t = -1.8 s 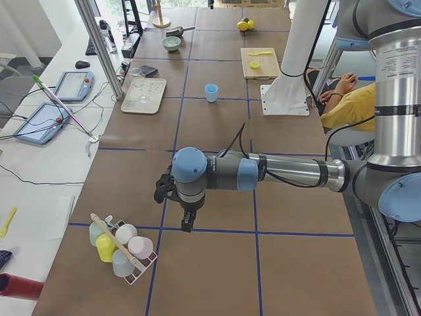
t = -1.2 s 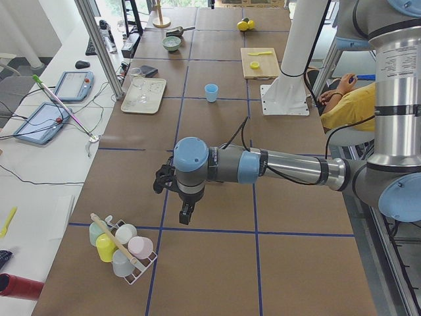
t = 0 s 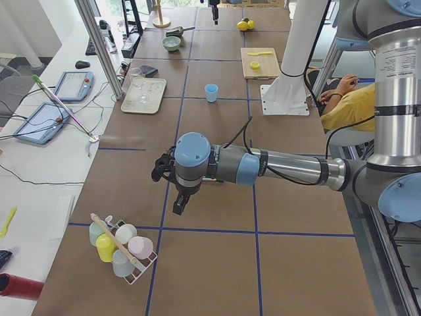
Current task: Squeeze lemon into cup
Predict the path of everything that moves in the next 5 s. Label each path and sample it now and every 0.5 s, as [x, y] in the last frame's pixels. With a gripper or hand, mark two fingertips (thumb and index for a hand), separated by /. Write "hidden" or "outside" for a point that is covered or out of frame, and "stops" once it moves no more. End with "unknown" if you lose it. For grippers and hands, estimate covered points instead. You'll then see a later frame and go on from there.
robot's right gripper: [218, 28]/[216, 24] [229, 43]/[227, 39] [244, 57]/[242, 52] [254, 64]/[251, 58] [255, 68]/[254, 61] stops

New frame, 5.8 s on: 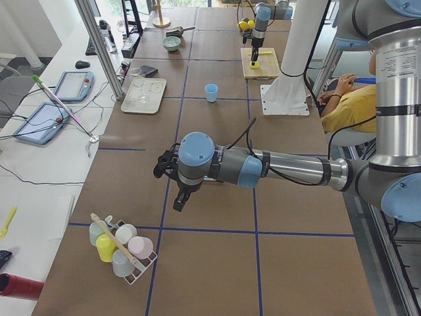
yellow lemon slice: [254, 64] [253, 62] [245, 64] [234, 68] [222, 72] [215, 77] [212, 83] hidden hidden hidden hidden
hand on the left: [355, 80]/[353, 75] [354, 81]/[352, 76] [353, 81]/[351, 77] [353, 82]/[350, 78] [352, 83]/[349, 79] [352, 82]/[349, 78] [352, 81]/[349, 77] [351, 81]/[348, 76] [350, 81]/[346, 76] [349, 80]/[344, 76] outside
robot's left gripper: [180, 206]/[192, 185] [181, 206]/[192, 185] [181, 206]/[193, 184] [181, 206]/[193, 184] [183, 206]/[194, 184] [185, 205]/[196, 184] [185, 206]/[196, 184] [185, 205]/[196, 184] [184, 207]/[194, 185] [178, 192]/[185, 172] [184, 182]/[188, 164]
robot's right gripper: [253, 66]/[252, 61] [252, 64]/[252, 60] [248, 65]/[247, 61] [234, 66]/[235, 63] [218, 73]/[220, 70] [207, 82]/[210, 79] [205, 86]/[208, 83] [207, 87]/[210, 84] [207, 86]/[211, 82] [208, 71]/[211, 67] [208, 55]/[210, 50]

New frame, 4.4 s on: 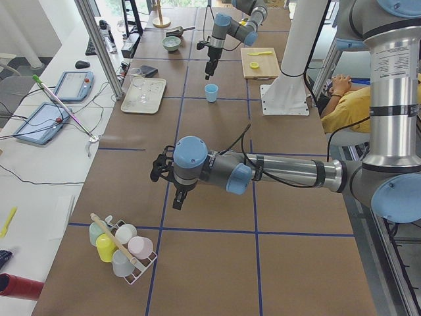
metal muddler with black tip: hidden hidden [202, 178] [202, 178] [202, 177] [201, 172] [202, 134] [203, 99] [204, 79] [205, 70] [205, 71]
hand on the left: [349, 80]/[344, 76] outside outside outside outside outside outside [356, 77]/[360, 70] [356, 74]/[359, 66] [357, 72]/[360, 64] [359, 72]/[362, 65]
hand on the right: outside outside outside outside outside outside outside [336, 81]/[331, 84] [338, 79]/[333, 82] [341, 77]/[336, 79] [345, 74]/[340, 74]
robot's left gripper: [178, 198]/[185, 177] [183, 182]/[187, 165] [189, 182]/[192, 167] [189, 185]/[192, 173] [191, 183]/[194, 173] [192, 178]/[193, 173] [190, 146]/[192, 141] [192, 89]/[195, 85] [193, 68]/[196, 66] [200, 64]/[203, 62] [200, 64]/[203, 61]
robot's right gripper: [207, 75]/[211, 72] [208, 58]/[210, 53] [209, 51]/[210, 45] [209, 51]/[210, 45] [209, 51]/[210, 45] [208, 51]/[210, 45] [208, 51]/[210, 45] [208, 50]/[209, 45] [207, 48]/[208, 43] stops

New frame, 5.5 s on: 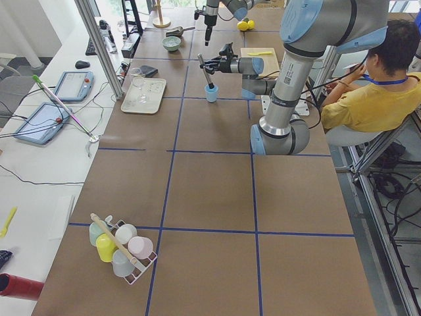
metal muddler with black tip: [206, 72] [207, 75] [208, 78] [208, 76] [209, 71] [207, 70] [201, 78] [194, 86] [193, 102] [201, 135] [209, 168]
hand on the right: [349, 70]/[344, 69] [349, 69]/[345, 69] [350, 67]/[346, 68] [353, 64]/[348, 66] [357, 61]/[352, 63] [359, 59]/[355, 61] outside outside outside outside outside
robot's left gripper: [200, 67]/[202, 64] [201, 71]/[203, 68] [202, 74]/[204, 71] [203, 75]/[205, 72] [203, 71]/[205, 68] [202, 49]/[205, 47] [198, 55]/[201, 52] [186, 71]/[189, 69] [181, 110]/[185, 107] [195, 149]/[196, 145] [200, 175]/[201, 170]
robot's right gripper: [207, 47]/[208, 42] [207, 47]/[208, 42] [207, 48]/[208, 42] [207, 47]/[208, 42] [207, 47]/[208, 42] [207, 47]/[208, 42] [207, 48]/[209, 43] [207, 48]/[209, 42] [206, 47]/[208, 42] [206, 41]/[208, 35] [208, 36]/[210, 30]

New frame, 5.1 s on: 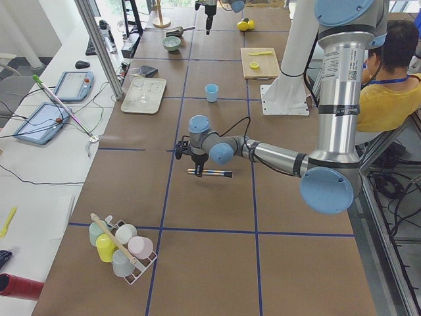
hand on the left: outside outside outside outside outside outside outside [357, 81]/[357, 75] [352, 78]/[351, 73] [347, 76]/[346, 71] [339, 79]/[341, 75]
robot's left gripper: [200, 177]/[201, 172] [199, 181]/[200, 177] [198, 183]/[199, 178] [194, 179]/[197, 164] [186, 182]/[193, 164] [183, 204]/[191, 184] [187, 207]/[193, 186] [182, 206]/[190, 185] [194, 221]/[200, 198] [192, 225]/[199, 202] [193, 220]/[200, 197]
robot's right gripper: [208, 36]/[210, 30] [208, 35]/[210, 30] [208, 35]/[210, 30] [208, 34]/[210, 29] [213, 27]/[214, 22] [215, 18]/[215, 13] [218, 13]/[217, 8] stops

